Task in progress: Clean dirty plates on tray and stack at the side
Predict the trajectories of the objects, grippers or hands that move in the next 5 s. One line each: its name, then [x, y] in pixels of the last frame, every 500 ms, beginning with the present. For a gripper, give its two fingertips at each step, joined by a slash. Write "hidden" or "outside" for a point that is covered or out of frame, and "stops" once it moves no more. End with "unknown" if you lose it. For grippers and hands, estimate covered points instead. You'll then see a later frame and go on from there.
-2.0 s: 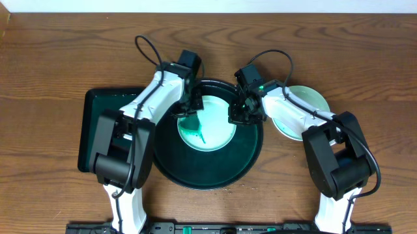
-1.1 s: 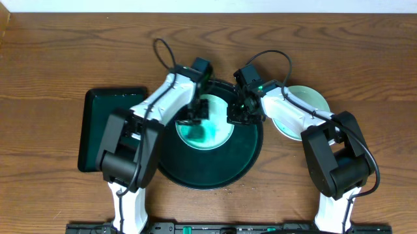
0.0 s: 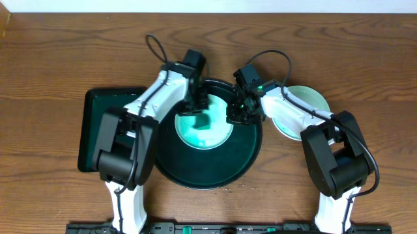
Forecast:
mint green plate: [204, 122] [204, 122] [204, 122] [204, 122] [206, 118] [212, 102] [207, 85] [211, 80] [214, 97] [220, 98] [315, 80]
green sponge: [201, 118] [190, 131] [207, 125] [176, 118] [126, 101] [104, 106] stops
robot's left gripper: [198, 111]/[200, 110] [189, 128]/[190, 128] [210, 116]/[211, 116] [175, 109]/[176, 109] [115, 91]/[116, 90] [98, 95]/[99, 94] stops
robot's right gripper: [231, 121]/[231, 121] [231, 121]/[231, 121] [231, 121]/[231, 121] [231, 121]/[231, 121] [233, 119]/[233, 119] [240, 91]/[240, 91] [222, 77]/[222, 77] [223, 71]/[223, 71] [225, 85]/[225, 85] [246, 74]/[246, 74] [349, 89]/[349, 89]

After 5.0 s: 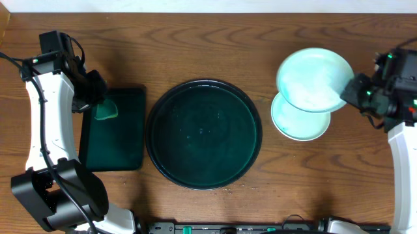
mint green plate: [315, 80] [304, 110] [299, 112] stops
green sponge: [105, 107] [104, 107] [102, 109] [113, 122] [118, 126] stops
robot's left gripper: [99, 97]/[100, 96] [97, 96]/[99, 96] [96, 98]/[97, 97] [110, 117]/[111, 117] [106, 130]/[126, 125] [89, 103]/[113, 99] stops
robot's right gripper: [349, 89]/[349, 89] [333, 116]/[333, 117] [322, 107]/[338, 114] [310, 84]/[338, 90] [308, 84]/[338, 90] [318, 84]/[353, 88] [328, 90]/[369, 92] [329, 87]/[371, 86] [309, 130]/[345, 127] [307, 134]/[343, 131] [307, 134]/[343, 131]

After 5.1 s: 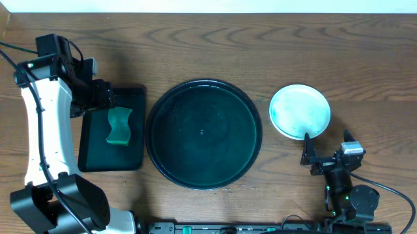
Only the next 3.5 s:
robot's left gripper: [89, 103]/[114, 99] [89, 103]/[114, 99] [87, 71]/[119, 72] [109, 114]/[141, 118] [116, 132]/[147, 134] stops

